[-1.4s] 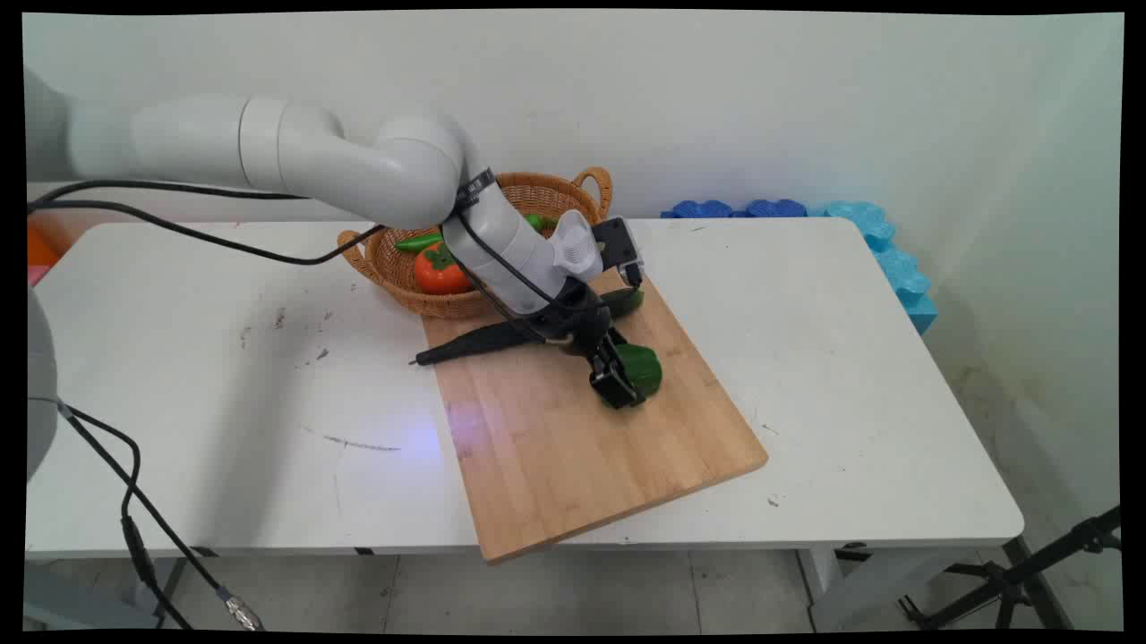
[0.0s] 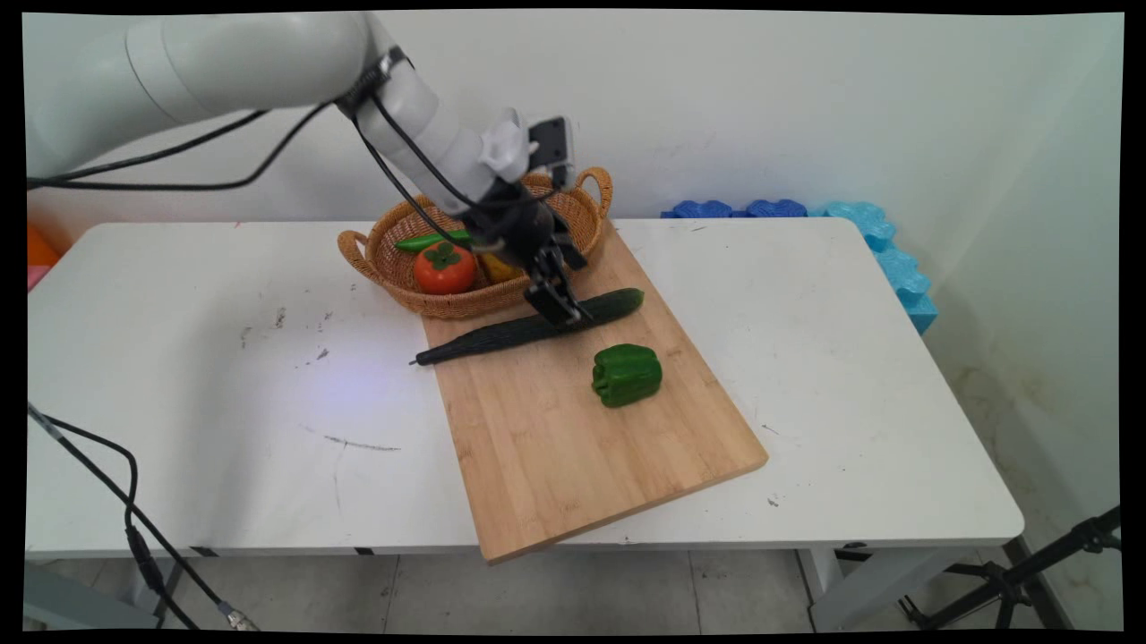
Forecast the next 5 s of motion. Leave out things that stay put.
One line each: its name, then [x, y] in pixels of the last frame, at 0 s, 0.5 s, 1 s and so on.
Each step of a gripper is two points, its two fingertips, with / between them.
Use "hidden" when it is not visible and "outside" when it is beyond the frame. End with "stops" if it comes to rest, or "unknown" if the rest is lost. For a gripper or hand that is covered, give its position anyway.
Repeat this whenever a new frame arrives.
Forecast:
yellow-brown potato: [494, 265] [494, 265] [494, 265] [494, 265] [492, 265] [490, 265] [490, 264] [493, 262] [497, 253] [504, 234] [504, 244]
black robot gripper: [577, 322]/[580, 265] [551, 303]/[558, 246] [525, 284]/[536, 228] [501, 267]/[515, 212] [495, 275]/[512, 223] [488, 284]/[509, 235] [486, 289]/[508, 244] [497, 285]/[513, 247] [510, 273]/[518, 238] [520, 254]/[524, 220] [522, 263]/[525, 229]

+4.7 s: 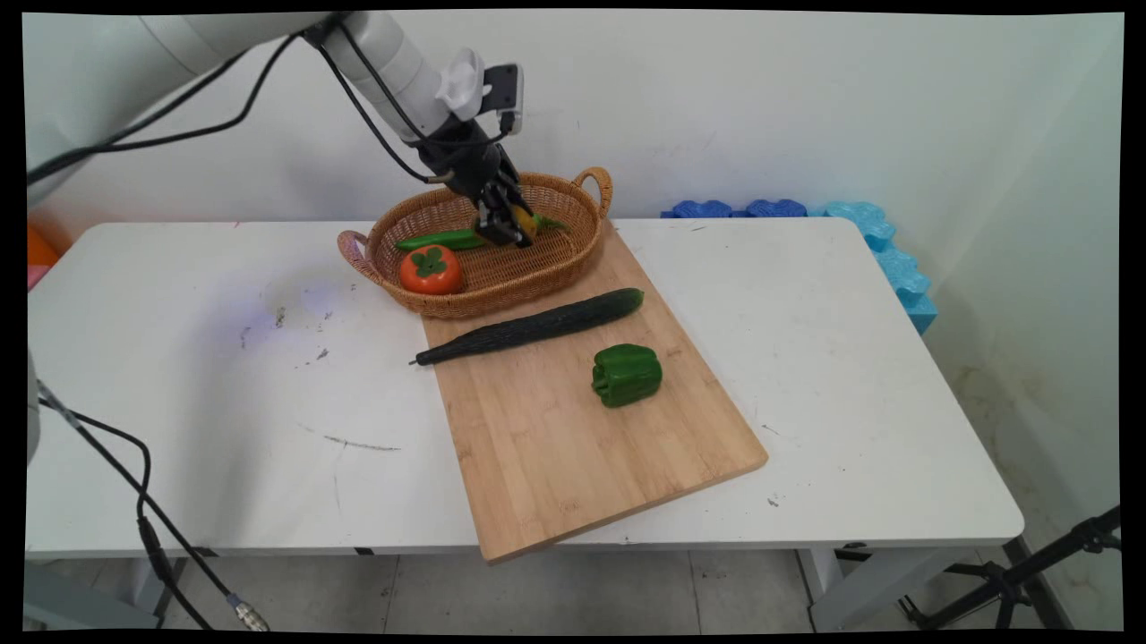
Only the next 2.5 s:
yellow-brown potato: [507, 224] [502, 261] [498, 298] [497, 337] [498, 376] [508, 397]
black robot gripper: [523, 245]/[528, 211] [522, 279]/[522, 245] [521, 312]/[516, 278] [523, 350]/[515, 316] [526, 390]/[518, 358] [537, 409]/[528, 377]

